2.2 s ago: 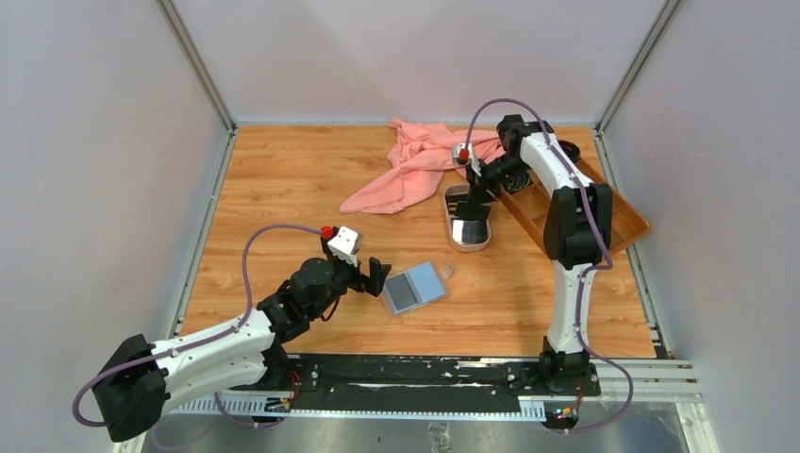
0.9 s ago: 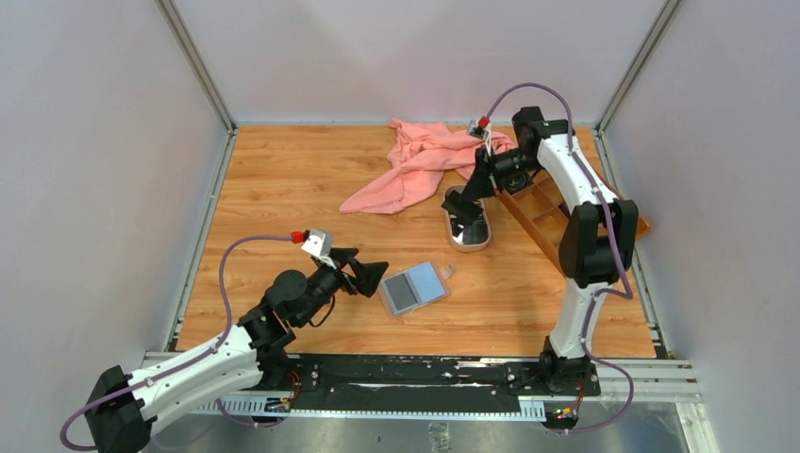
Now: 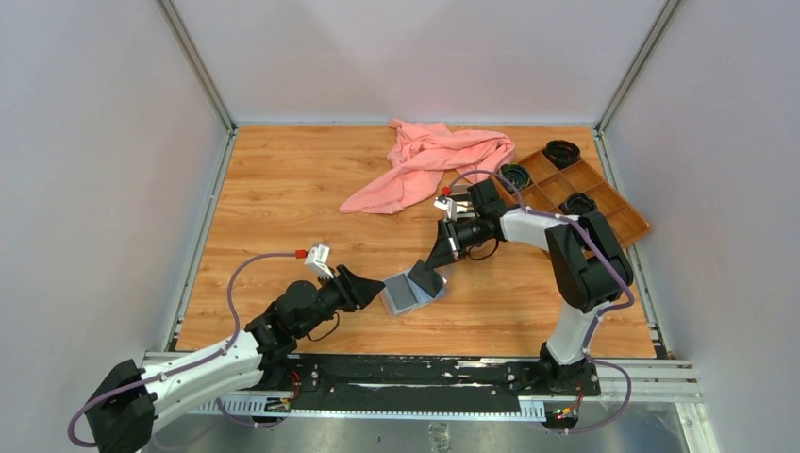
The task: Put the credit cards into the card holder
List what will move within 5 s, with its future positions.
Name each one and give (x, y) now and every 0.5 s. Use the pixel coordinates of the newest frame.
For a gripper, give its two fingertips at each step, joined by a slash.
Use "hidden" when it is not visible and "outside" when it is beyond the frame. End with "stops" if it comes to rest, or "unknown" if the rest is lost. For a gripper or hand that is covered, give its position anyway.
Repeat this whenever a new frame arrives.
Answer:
robot's left gripper: (374, 283)/(383, 282) (380, 289)/(385, 288) (383, 293)/(388, 292) (384, 296)/(390, 295) (386, 296)/(391, 294) (387, 296)/(392, 295) (390, 296)/(394, 295) stops

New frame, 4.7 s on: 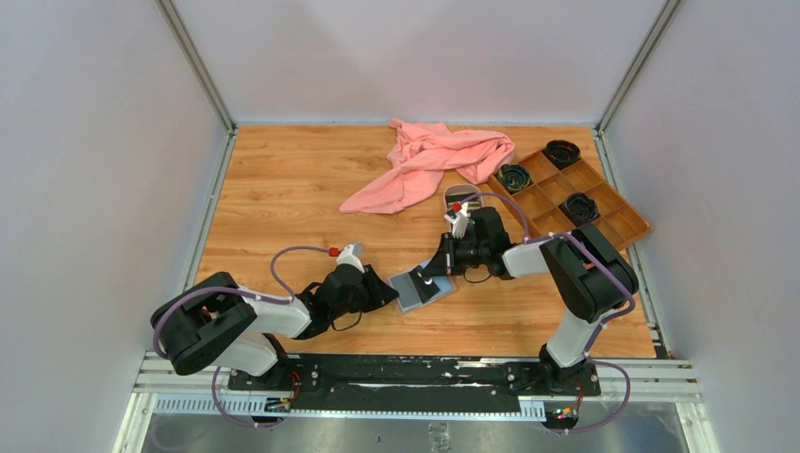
black credit card: (422, 284) (423, 283) (423, 281) (420, 282) (415, 285) (413, 287) (411, 288) (411, 289) (410, 290) stops
robot's right gripper: (423, 273)/(423, 273) (425, 271)/(425, 271) (424, 271)/(424, 271) (419, 273)/(419, 273) (409, 277)/(414, 276) (402, 286)/(409, 278) (411, 297)/(416, 284) (416, 295)/(418, 288) (422, 288)/(422, 288) (420, 294)/(420, 294) (423, 281)/(424, 279)

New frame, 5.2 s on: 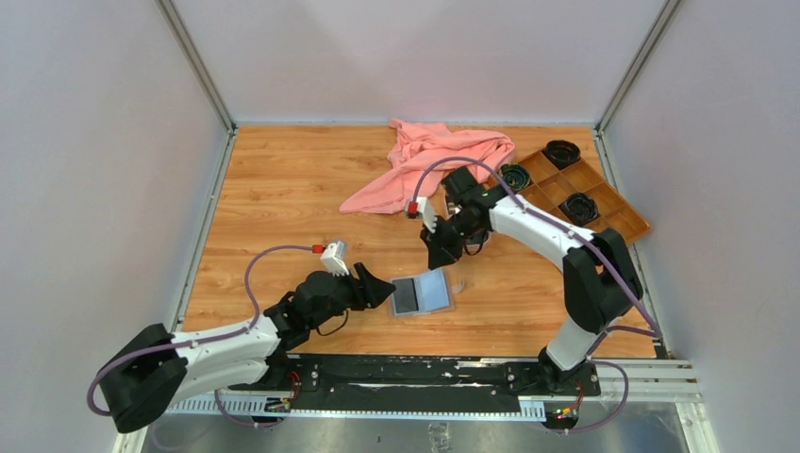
robot's left gripper: (379, 286)/(394, 285) (367, 256)/(393, 267) (350, 239)/(383, 255) (344, 241)/(377, 257) stops
robot's right gripper: (430, 267)/(430, 265) (464, 230)/(466, 209) (461, 226)/(456, 206) (463, 233)/(459, 218) (463, 233)/(461, 225) (467, 225)/(466, 222) (468, 220)/(468, 217) (472, 205)/(472, 204) (475, 219)/(474, 206) (472, 231)/(470, 219) (469, 228)/(469, 223)

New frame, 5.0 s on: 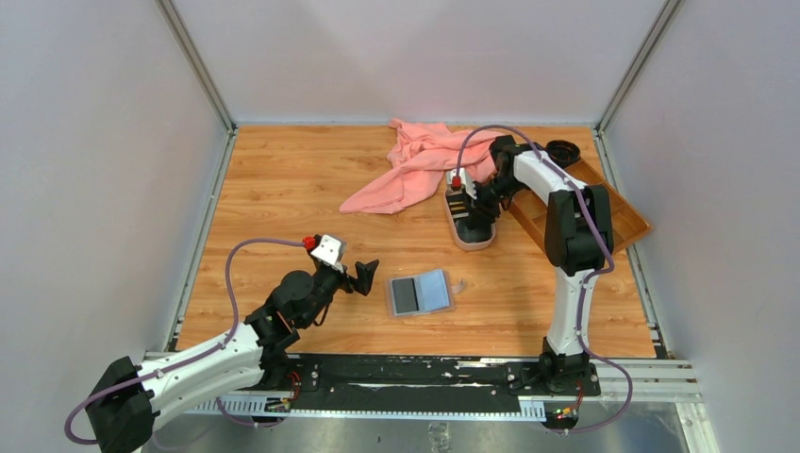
black credit card: (472, 228) (472, 228) (474, 223) (475, 216) (475, 209) (474, 199) (469, 192) stops
robot's left gripper: (345, 243)/(377, 259) (345, 243)/(377, 259) (345, 243)/(377, 259) (345, 243)/(377, 259) (345, 243)/(377, 259) (346, 243)/(379, 259) (403, 209)/(424, 215) (434, 197)/(441, 196) (447, 195)/(450, 195) (452, 192)/(453, 192) (455, 190)/(455, 190)
robot's right gripper: (469, 228)/(469, 223) (470, 223)/(469, 220) (471, 219)/(471, 217) (474, 211)/(474, 210) (476, 197)/(476, 197) (475, 192)/(475, 192) (472, 183)/(472, 183) stops

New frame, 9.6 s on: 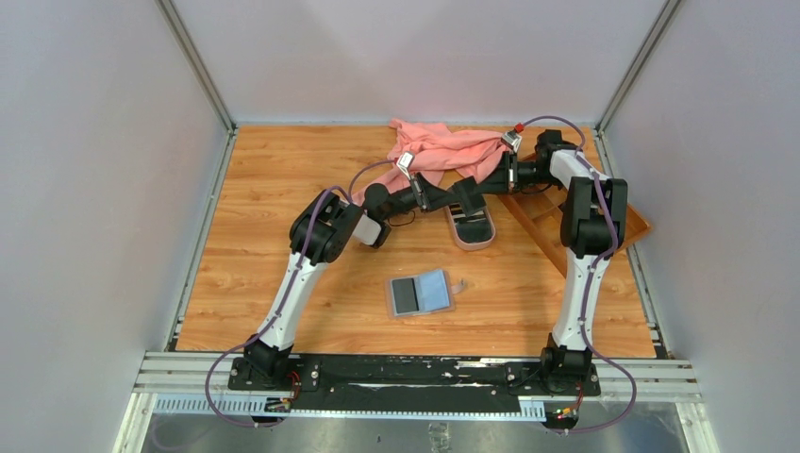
black credit card: (466, 194) (469, 194) (475, 193) (480, 190) (483, 185) (471, 205) (448, 256) (425, 269) (418, 273) (416, 278) (416, 283)
robot's left gripper: (459, 197)/(459, 197) (459, 196)/(459, 196) (456, 197)/(456, 197) (455, 202)/(457, 200) (448, 194)/(454, 191) (404, 212)/(415, 215) (365, 261)/(380, 265) (381, 273)/(389, 273) (402, 275)/(407, 273) (405, 267)/(407, 266) (407, 270)/(407, 270)
robot's right gripper: (475, 190)/(475, 190) (477, 189)/(477, 189) (485, 188)/(485, 188) (486, 188)/(486, 188) (489, 182)/(489, 182) (481, 200)/(481, 200) (451, 262)/(451, 262) (429, 261)/(429, 261) (421, 269)/(421, 269) (420, 270)/(420, 270) (419, 275)/(419, 273)

